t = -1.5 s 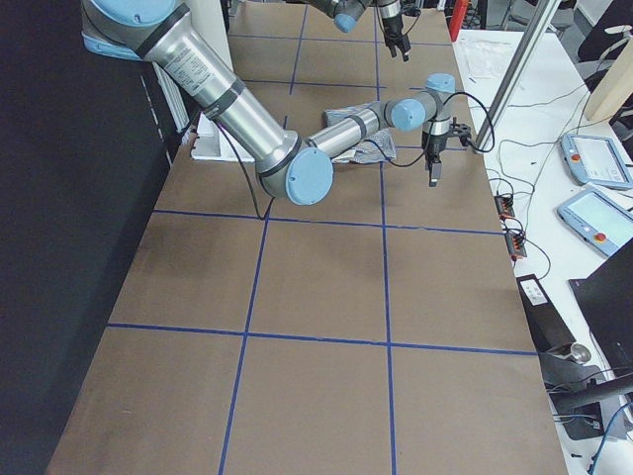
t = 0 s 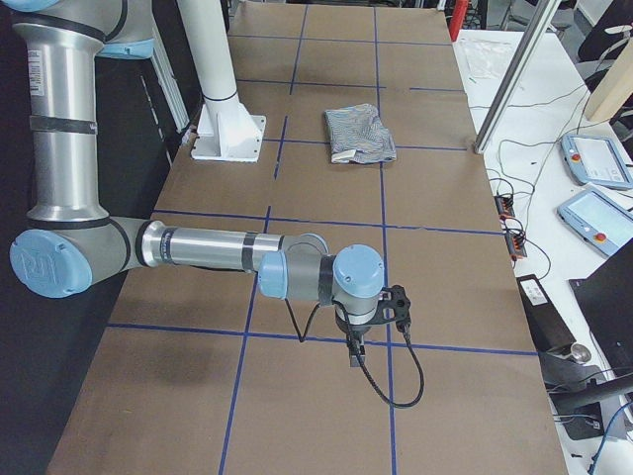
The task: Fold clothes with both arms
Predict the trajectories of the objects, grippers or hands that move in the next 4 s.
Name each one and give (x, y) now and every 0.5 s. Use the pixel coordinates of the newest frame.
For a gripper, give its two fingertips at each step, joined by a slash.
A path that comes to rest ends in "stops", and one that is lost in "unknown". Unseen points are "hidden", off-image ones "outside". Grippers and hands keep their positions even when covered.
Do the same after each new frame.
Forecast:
robot's right gripper: (350, 320)/(354, 357) (347, 319)/(351, 356) (348, 308)/(349, 345) (348, 305)/(348, 343) (351, 304)/(349, 341) (352, 303)/(350, 340) stops

